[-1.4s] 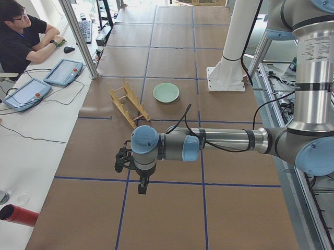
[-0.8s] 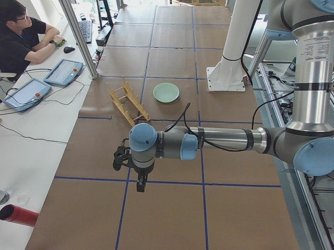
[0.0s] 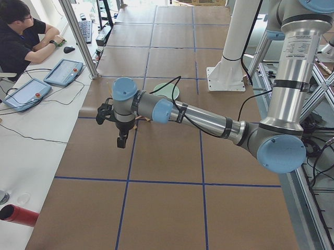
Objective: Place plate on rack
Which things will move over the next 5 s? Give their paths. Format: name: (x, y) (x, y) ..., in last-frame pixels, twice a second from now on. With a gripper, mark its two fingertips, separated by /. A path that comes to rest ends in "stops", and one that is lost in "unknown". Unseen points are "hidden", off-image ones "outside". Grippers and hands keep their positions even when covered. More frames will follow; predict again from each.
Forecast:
light green plate: (166, 92) (166, 92) (166, 92) (166, 92) (166, 92) (166, 92) (166, 93) (166, 91) (164, 88) (163, 84) (143, 61)
robot's left gripper: (123, 149)/(129, 132) (127, 107)/(129, 93) (142, 84)/(140, 75) (154, 79)/(150, 73) (163, 84)/(159, 78) (163, 85)/(161, 83) (163, 87)/(161, 84) (162, 87)/(162, 86) (161, 85)/(161, 85) (156, 67)/(156, 67) (136, 43)/(136, 42)

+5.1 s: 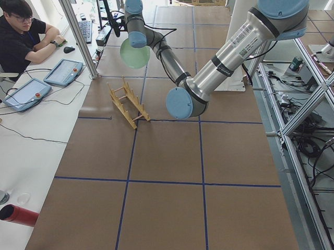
light green plate: (135, 53) (127, 57) (119, 62) (111, 66) (113, 73) (116, 81) stops
robot's left gripper: (131, 39)/(131, 38) (113, 37)/(113, 37) (108, 46)/(108, 46) (110, 55)/(110, 55) (112, 63)/(111, 63) (114, 69)/(114, 69) (115, 75)/(114, 70) (120, 82)/(115, 68) (127, 102)/(124, 88) (132, 135)/(136, 121) (136, 172)/(143, 155)

